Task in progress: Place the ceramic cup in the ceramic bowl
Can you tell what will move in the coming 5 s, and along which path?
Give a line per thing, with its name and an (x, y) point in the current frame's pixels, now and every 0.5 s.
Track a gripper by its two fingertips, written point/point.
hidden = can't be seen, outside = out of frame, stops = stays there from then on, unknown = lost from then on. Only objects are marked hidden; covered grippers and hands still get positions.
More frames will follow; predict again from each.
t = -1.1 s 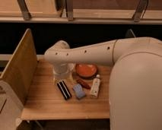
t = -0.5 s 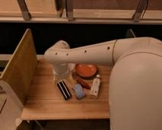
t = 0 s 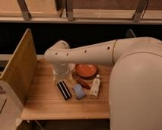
robot's right gripper: (56, 86)/(72, 84) (56, 86)/(72, 84) (56, 85)/(72, 83) (58, 79)/(74, 77) (65, 71)/(80, 68) (68, 65)/(84, 63) (72, 64)/(86, 61) (68, 65)/(81, 61) (66, 65)/(79, 62) (66, 66)/(79, 63) (65, 68)/(77, 64)

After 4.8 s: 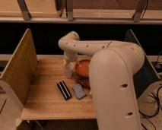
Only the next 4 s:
white ceramic cup: (68, 70) (68, 70) (68, 70) (63, 70) (66, 63) (72, 64) (79, 65) (82, 66) (85, 68)
robot's right gripper: (65, 68)/(77, 64) (65, 68)/(77, 65) (66, 69)/(74, 67) (68, 68)/(69, 67) (69, 61)/(70, 60) (82, 55)/(83, 55) (86, 62)/(88, 62) (80, 65)/(91, 65) (79, 65)/(93, 65)

